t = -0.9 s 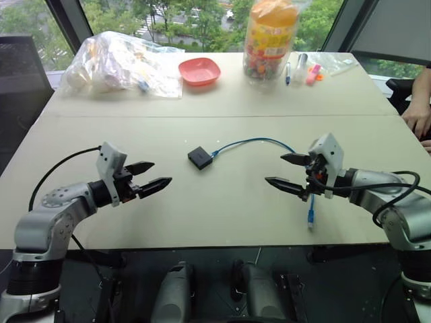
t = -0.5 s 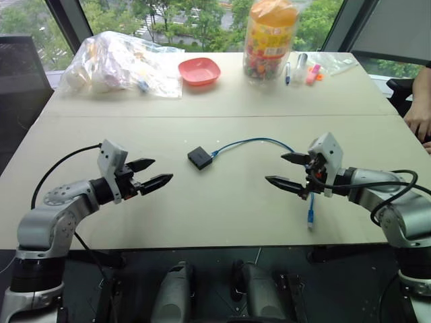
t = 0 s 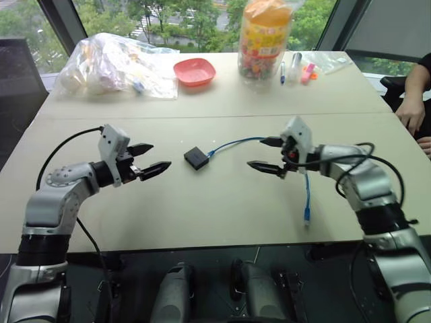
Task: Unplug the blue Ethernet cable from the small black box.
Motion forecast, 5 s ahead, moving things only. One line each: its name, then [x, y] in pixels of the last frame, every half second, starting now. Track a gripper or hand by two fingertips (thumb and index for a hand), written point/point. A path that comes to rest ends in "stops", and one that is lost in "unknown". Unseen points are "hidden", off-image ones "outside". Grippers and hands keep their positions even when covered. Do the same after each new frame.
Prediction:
small black box: [197, 158] [193, 159] [191, 152] [206, 115] [203, 96] [197, 90] [191, 83] [198, 85] [199, 88] [201, 94] [199, 91]
blue Ethernet cable: [279, 155] [276, 154] [277, 161] [284, 150] [284, 142] [281, 137] [277, 132] [282, 131] [284, 132] [288, 135] [291, 131]
left gripper: [154, 146]/[172, 163] [150, 156]/[168, 173] [147, 157]/[167, 172] [160, 122]/[177, 129] [187, 98]/[199, 102] [192, 91]/[196, 95] [196, 84]/[194, 87] [203, 86]/[201, 91] [205, 89]/[203, 93] [207, 96]/[205, 99] [205, 90]/[204, 96]
right gripper: [259, 141]/[246, 163] [217, 140]/[207, 161] [207, 153]/[205, 160] [221, 119]/[221, 123] [222, 102]/[220, 105] [230, 103]/[221, 108] [238, 105]/[222, 110] [213, 96]/[208, 95] [213, 90]/[210, 89] [213, 93]/[209, 92] [213, 89]/[209, 88]
human hand on the left: [395, 120]/[402, 131] [391, 118]/[397, 128] [391, 118]/[398, 129] [389, 116]/[396, 127] [384, 112]/[391, 123] stops
human hand on the right: [417, 141]/[420, 146] [413, 137]/[416, 143] [413, 140]/[416, 145] [412, 138]/[415, 143] [406, 134]/[409, 139] [406, 135]/[409, 140] stops

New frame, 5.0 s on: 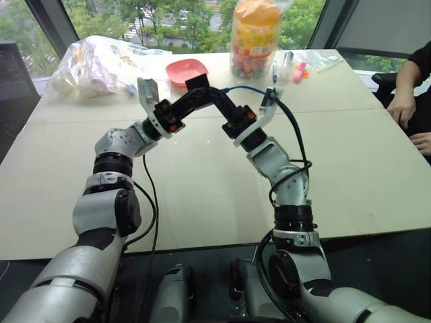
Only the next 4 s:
small black box: [199, 91] [201, 91] [200, 93] [200, 93] [200, 92] [192, 95] [177, 102] [199, 114] [221, 126]
blue Ethernet cable: [291, 131] [286, 129] [286, 133] [287, 133] [293, 130] [290, 125] [318, 127] [314, 134] [311, 141]
left gripper: [205, 90]/[204, 96] [205, 90]/[204, 95] [205, 92]/[204, 97] [205, 93]/[204, 97] [206, 92]/[204, 96] [197, 94]/[195, 98] [180, 101]/[180, 106] [200, 113]/[203, 119] [220, 124]/[226, 133]
right gripper: [213, 89]/[209, 88] [222, 88]/[219, 85] [207, 92]/[203, 90] [213, 89]/[209, 88] [217, 91]/[213, 90] [216, 92]/[213, 92] [257, 87]/[251, 88] [248, 116]/[237, 122] [240, 145]/[222, 156]
human hand on the left: [387, 114]/[394, 125] [387, 113]/[394, 124] [387, 113]/[394, 124] [387, 113]/[394, 124] [387, 113]/[395, 124] [387, 112]/[395, 124] [393, 116]/[401, 127] stops
human hand on the right: [409, 137]/[411, 142] [409, 136]/[411, 141] [409, 136]/[411, 141] [409, 136]/[412, 142] [409, 137]/[412, 142] [409, 136]/[412, 141] [415, 139]/[418, 144] stops

